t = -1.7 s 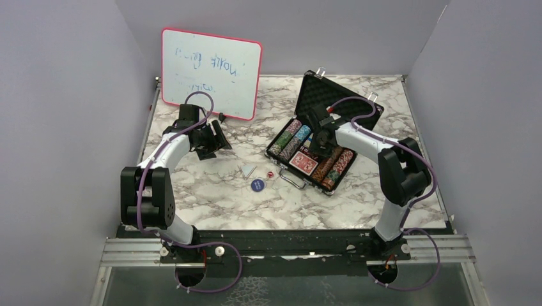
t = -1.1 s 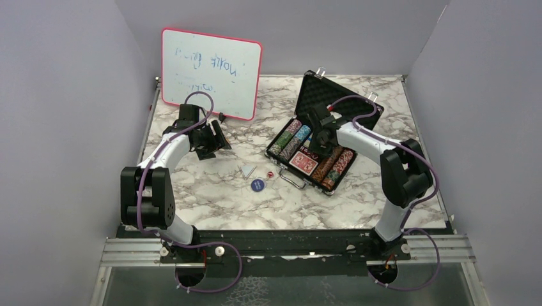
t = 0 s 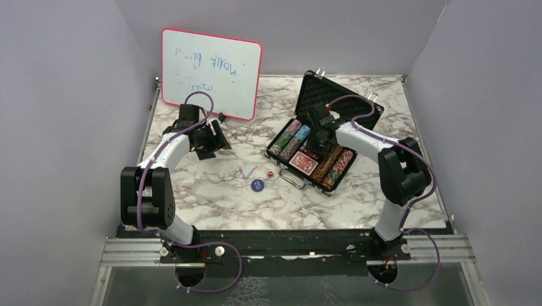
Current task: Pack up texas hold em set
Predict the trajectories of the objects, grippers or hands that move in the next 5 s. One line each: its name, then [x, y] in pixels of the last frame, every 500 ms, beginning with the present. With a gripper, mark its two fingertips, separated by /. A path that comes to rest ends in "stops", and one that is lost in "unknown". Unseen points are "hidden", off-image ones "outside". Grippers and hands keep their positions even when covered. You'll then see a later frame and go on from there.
robot's right gripper: [308, 151]/[317, 154] [309, 150]/[320, 154] [311, 150]/[320, 153] [311, 151]/[320, 155] [312, 155]/[318, 157] [311, 153]/[320, 156] [314, 155]/[319, 157] stops

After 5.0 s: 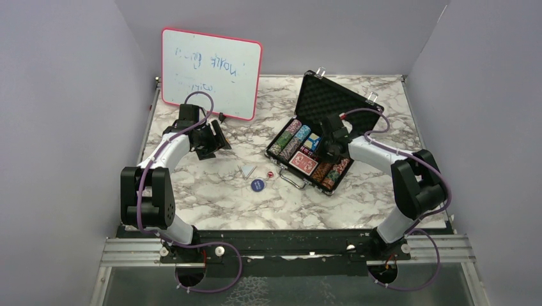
robot's right gripper: [315, 154]/[320, 158] [312, 155]/[317, 158] [313, 153]/[319, 157] [309, 151]/[319, 158] [307, 150]/[316, 157] [311, 150]/[322, 157] [278, 143]/[289, 144] [262, 163]/[270, 161] [265, 170]/[273, 168] [265, 175]/[272, 172] [268, 174]/[271, 173]

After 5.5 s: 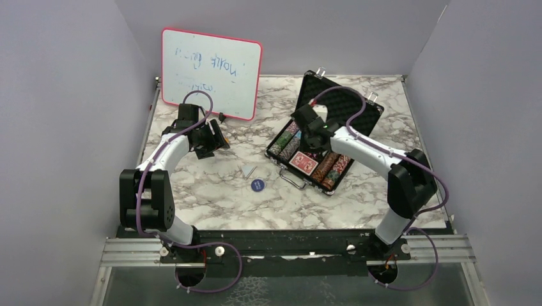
robot's right gripper: [304, 149]/[308, 150] [317, 151]/[320, 152] [318, 157]/[321, 158] [316, 155]/[322, 157] [314, 153]/[322, 155] [315, 155]/[322, 157] [313, 153]/[322, 158] [314, 150]/[324, 154] [310, 154]/[320, 157] [310, 149]/[324, 155] [308, 148]/[318, 152]

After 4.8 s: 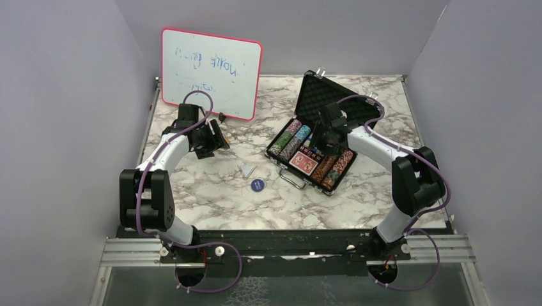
robot's left gripper: [215, 153]/[229, 146] [215, 153]/[229, 146] [213, 149]/[227, 143] [198, 127]/[214, 121] [192, 124]/[209, 118] [194, 120]/[211, 113] [195, 120]/[212, 114] [212, 123]/[229, 119] [218, 125]/[236, 123] stops
robot's right gripper: [310, 148]/[321, 152] [308, 150]/[318, 154] [276, 147]/[290, 146] [243, 169]/[260, 162] [241, 173]/[259, 164] [244, 172]/[257, 166] [252, 149]/[266, 146] [307, 140]/[321, 144] [317, 143]/[329, 149] [313, 142]/[326, 149] [310, 137]/[328, 146]

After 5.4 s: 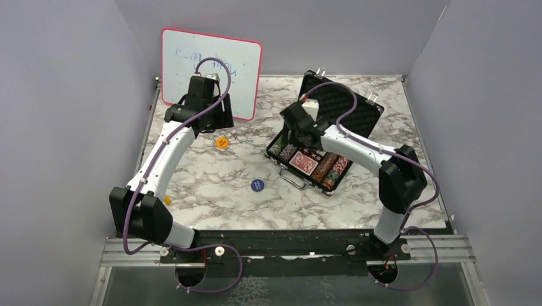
blue round button: [257, 185] [257, 185] [258, 185] [262, 188] [267, 194] [269, 195] [268, 191] stops
clear round button: [268, 178] [268, 178] [268, 178] hidden hidden hidden hidden [270, 178] [299, 161] [303, 164] [304, 163]
robot's left gripper: [213, 124]/[231, 122] [201, 125]/[220, 120] [202, 125]/[220, 120] [203, 127]/[221, 122] [203, 127]/[222, 122] [204, 128]/[223, 124] [204, 128]/[223, 124] [204, 128]/[223, 124] [204, 128]/[223, 124] [206, 128]/[224, 124] [209, 138]/[233, 133]
robot's right gripper: [287, 141]/[307, 143] [249, 178]/[267, 170] [252, 175]/[270, 169] [257, 182]/[274, 175] [262, 191]/[278, 184] [262, 195]/[278, 187] [262, 184]/[271, 179] [260, 164]/[270, 159] [304, 152]/[315, 153] [299, 161]/[313, 162] [292, 152]/[310, 151]

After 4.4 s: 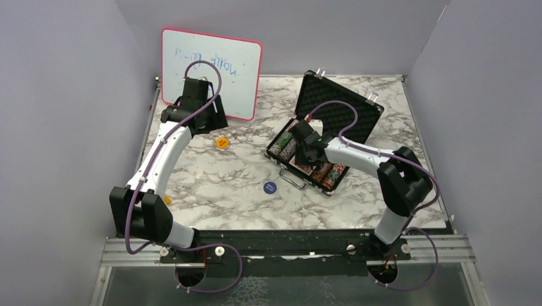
orange round button: [222, 143] [222, 143] [222, 143] [222, 143] [224, 143] [237, 150] [275, 149] [299, 160] [305, 163] [305, 163] hidden
robot's left gripper: [206, 128]/[224, 124] [209, 134]/[232, 129] [215, 142]/[233, 139] [215, 143]/[231, 141] [217, 142]/[229, 141] [230, 151]/[241, 150] [273, 145]/[284, 147] [301, 157]/[310, 161] [302, 159]/[312, 164] [291, 146]/[304, 151] [226, 116]/[243, 114]
robot's right gripper: [301, 162]/[313, 162] [293, 152]/[311, 152] [285, 159]/[301, 157] [282, 154]/[297, 152] [283, 152]/[297, 151] [293, 145]/[307, 147] [325, 151]/[339, 158] [337, 156]/[350, 166] [335, 158]/[349, 167] [321, 152]/[336, 160] [265, 173]/[283, 171]

